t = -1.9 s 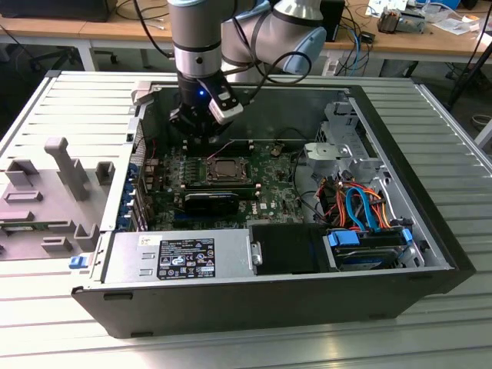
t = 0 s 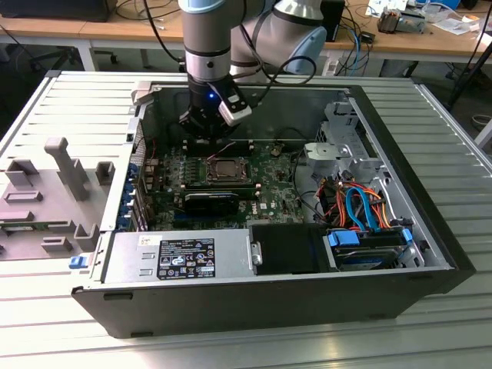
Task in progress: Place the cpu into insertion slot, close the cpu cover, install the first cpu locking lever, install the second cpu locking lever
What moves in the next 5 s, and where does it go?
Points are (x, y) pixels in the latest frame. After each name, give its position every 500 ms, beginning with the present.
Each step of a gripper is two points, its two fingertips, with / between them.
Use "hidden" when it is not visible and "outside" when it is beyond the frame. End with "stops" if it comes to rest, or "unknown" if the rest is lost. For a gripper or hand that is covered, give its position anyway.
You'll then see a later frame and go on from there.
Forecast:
gripper: (214, 152)/(213, 152) (216, 153)/(216, 153) (220, 154)/(220, 154) (223, 154)/(222, 154) stops

